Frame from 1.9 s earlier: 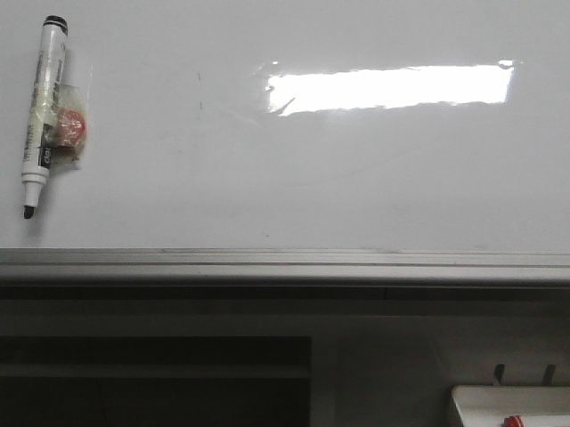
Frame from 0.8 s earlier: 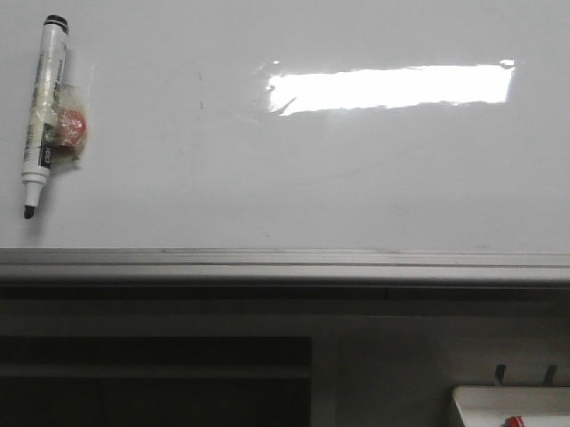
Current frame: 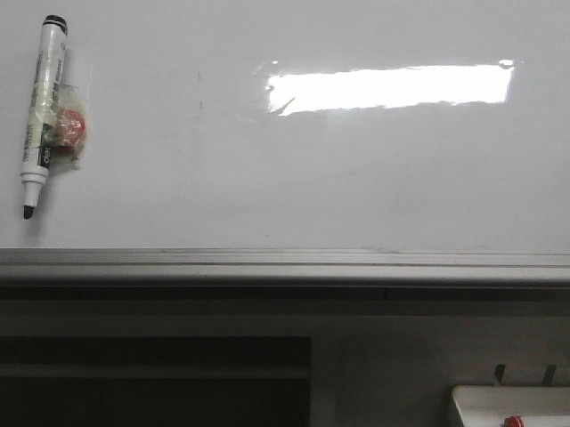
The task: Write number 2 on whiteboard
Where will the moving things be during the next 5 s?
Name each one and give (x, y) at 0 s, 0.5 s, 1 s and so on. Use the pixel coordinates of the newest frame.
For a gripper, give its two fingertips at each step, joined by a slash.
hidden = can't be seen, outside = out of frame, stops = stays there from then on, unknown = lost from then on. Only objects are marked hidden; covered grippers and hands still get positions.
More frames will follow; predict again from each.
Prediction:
black-tipped marker with taped red magnet: (45, 113) (45, 113) (45, 113) (45, 113) (45, 113) (57, 117) (71, 121) (128, 139) (178, 160) (228, 181) (266, 128)
left gripper: outside outside outside outside outside outside outside (111, 183)/(130, 200) (155, 190)/(175, 221) (199, 197)/(220, 242) (175, 122)/(193, 157)
right gripper: outside outside outside outside outside outside outside outside outside (256, 162)/(281, 169) (275, 101)/(298, 106)

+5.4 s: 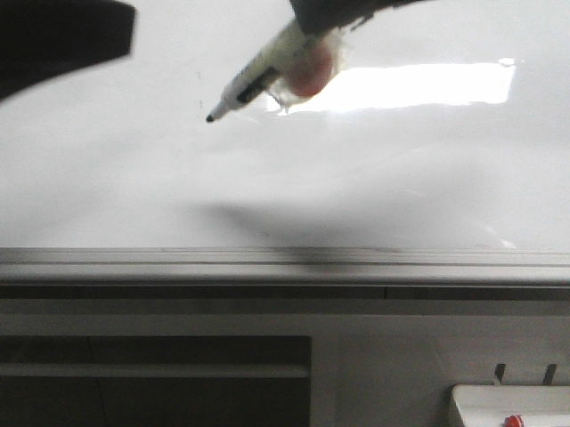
black-tipped marker with taped red magnet: (289, 47) (295, 2) (285, 10) (274, 26) (262, 51) (249, 76) (255, 83) (260, 90) (252, 84) (224, 80) (208, 88)
left gripper: (120, 18)/(134, 34) outside outside outside outside outside outside outside (155, 108)/(192, 173) (176, 115)/(212, 174) (176, 118)/(206, 167)
right gripper: (300, 20)/(321, 21) outside outside outside outside (240, 54)/(262, 56) (248, 58)/(271, 60) (257, 62)/(281, 65) (249, 51)/(274, 56) (218, 44)/(243, 49) (186, 49)/(223, 46)

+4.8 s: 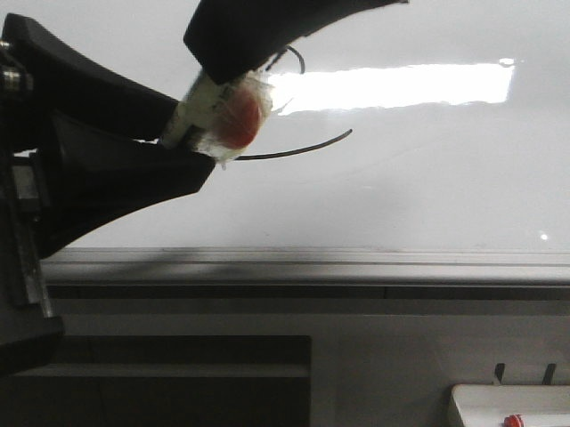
black-tipped marker with taped red magnet: (208, 96) (210, 77) (68, 64) (62, 94) (68, 95) (69, 97) stops
left gripper: (178, 114)/(211, 169) (172, 125)/(199, 163) (72, 99)/(89, 131) (77, 57)/(91, 150) (78, 54)/(101, 152) (82, 64)/(114, 158) (13, 13)/(39, 41) outside outside outside outside
right gripper: (201, 62)/(228, 66) (164, 28)/(216, 17) outside outside outside outside outside outside outside outside outside

